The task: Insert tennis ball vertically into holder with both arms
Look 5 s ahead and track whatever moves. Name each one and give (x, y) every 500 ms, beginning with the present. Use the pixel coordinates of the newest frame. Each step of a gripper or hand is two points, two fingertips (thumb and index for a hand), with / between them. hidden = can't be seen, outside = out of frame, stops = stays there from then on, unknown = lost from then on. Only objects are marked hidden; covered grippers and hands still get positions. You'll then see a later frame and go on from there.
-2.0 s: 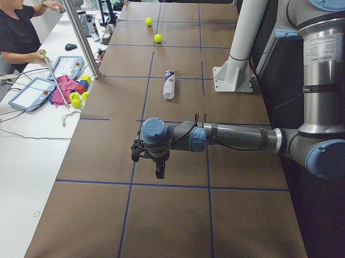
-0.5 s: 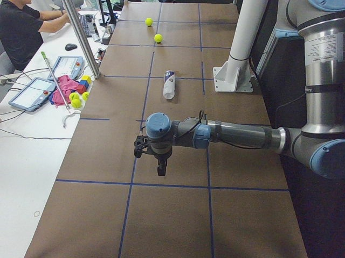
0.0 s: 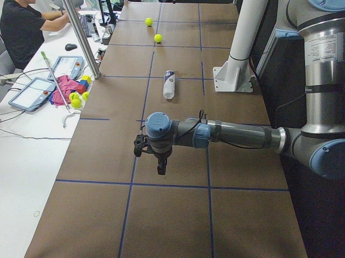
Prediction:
human hand on the left: (71, 13)/(77, 12) (77, 12)/(83, 10) (81, 11)/(87, 9) stops
robot's left gripper: (164, 171)/(166, 153) (163, 170)/(165, 151) (158, 157)/(164, 140) (155, 119)/(164, 108) (160, 90)/(172, 83) (164, 74)/(176, 72) (161, 67)/(173, 67) (156, 67)/(168, 68) (163, 69)/(175, 71) (164, 70)/(176, 72) (164, 73)/(176, 75)

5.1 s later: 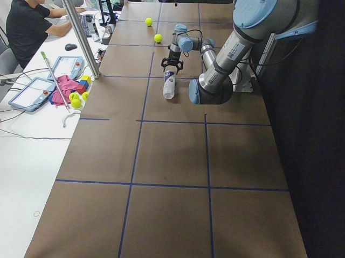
clear tennis ball can: (169, 85) (169, 85) (169, 84) (169, 85) (169, 79) (169, 70) (169, 60) (173, 57) (176, 54) stops
robot's left gripper: (164, 73)/(176, 75) (163, 75)/(174, 77) (163, 76)/(175, 78) (163, 78)/(175, 80) (165, 79)/(173, 81) (165, 73)/(171, 75) (166, 52)/(172, 53) (169, 46)/(175, 45) stops
robot's right gripper: (176, 9)/(174, 5) (176, 9)/(174, 5) (176, 9)/(174, 6) (176, 9)/(173, 6) (175, 9)/(173, 6) (174, 9)/(172, 6) (172, 9)/(170, 6) (166, 13)/(165, 10) (156, 26)/(157, 22) (152, 39)/(154, 34) (156, 41)/(157, 36)

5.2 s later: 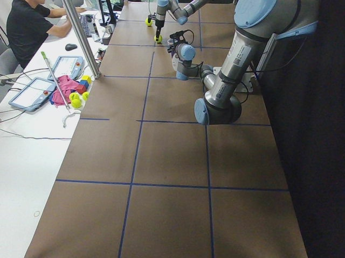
clear tennis ball can: (176, 56) (176, 57) (176, 58) (175, 60) (174, 62) stops
yellow tennis ball: (158, 38) (157, 36) (156, 33) (160, 32) (166, 31) (170, 31) (172, 34) (172, 45) (173, 59) (174, 73) (174, 74)
robot's left gripper: (171, 47)/(177, 45) (170, 47)/(177, 45) (171, 49)/(177, 47) (171, 50)/(178, 48) (171, 52)/(178, 51) (170, 54)/(179, 53) stops
robot's right gripper: (157, 43)/(159, 38) (159, 45)/(159, 40) (156, 41)/(157, 37) (160, 34)/(162, 31) (167, 34)/(168, 31) (172, 38)/(173, 35) (173, 40)/(174, 37) (172, 45)/(174, 42) (174, 50)/(175, 47) (175, 52)/(177, 48) (171, 43)/(174, 38)

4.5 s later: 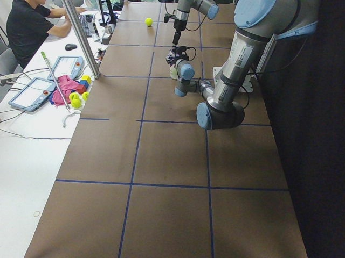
yellow tennis ball: (149, 21) (149, 21) (149, 21) (149, 21) (149, 21) (149, 21) (149, 21) (147, 21) (147, 23) (158, 30) (170, 38)
robot's right gripper: (175, 52)/(177, 47) (171, 42)/(173, 36) (156, 27)/(157, 20) (145, 16)/(145, 11) (145, 16)/(145, 11) (148, 23)/(147, 17) (149, 26)/(148, 20) (149, 27)/(148, 23) (146, 27)/(146, 23) (161, 32)/(162, 31) (171, 42)/(173, 41)

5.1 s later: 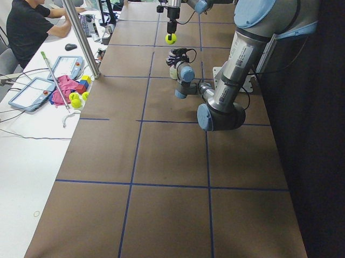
yellow tennis ball: (171, 39) (173, 44) (174, 61) (175, 68) stops
robot's left gripper: (169, 58)/(180, 56) (170, 58)/(180, 56) (170, 57)/(180, 56) (169, 60)/(181, 58) (170, 65)/(181, 62) (158, 67)/(170, 63) (143, 73)/(155, 69) (126, 100)/(137, 92) (109, 136)/(119, 123) (113, 161)/(121, 143) (132, 181)/(139, 162)
robot's right gripper: (171, 43)/(173, 41) (174, 48)/(176, 46) (174, 48)/(176, 46) (172, 47)/(175, 44) (162, 39)/(166, 36) (152, 28)/(156, 25) (147, 18)/(149, 12) (149, 9)/(148, 4) (163, 4)/outside (166, 5)/(165, 1) (167, 6)/(166, 2)

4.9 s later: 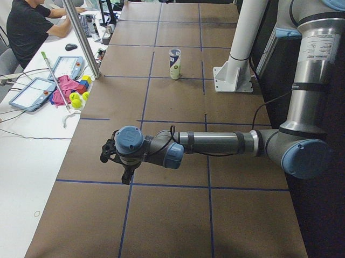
robot's left gripper: (129, 178)/(136, 159) (150, 182)/(154, 163) (163, 188)/(165, 168) (165, 187)/(167, 167) (165, 183)/(168, 164) (164, 182)/(168, 163) (164, 182)/(168, 163) (164, 182)/(167, 163) (161, 180)/(165, 161) (156, 185)/(161, 167) (155, 185)/(160, 166)
robot's right gripper: (167, 6)/(166, 2) (166, 4)/outside (167, 6)/(166, 2) (170, 7)/(169, 3) (172, 7)/(172, 4) stops

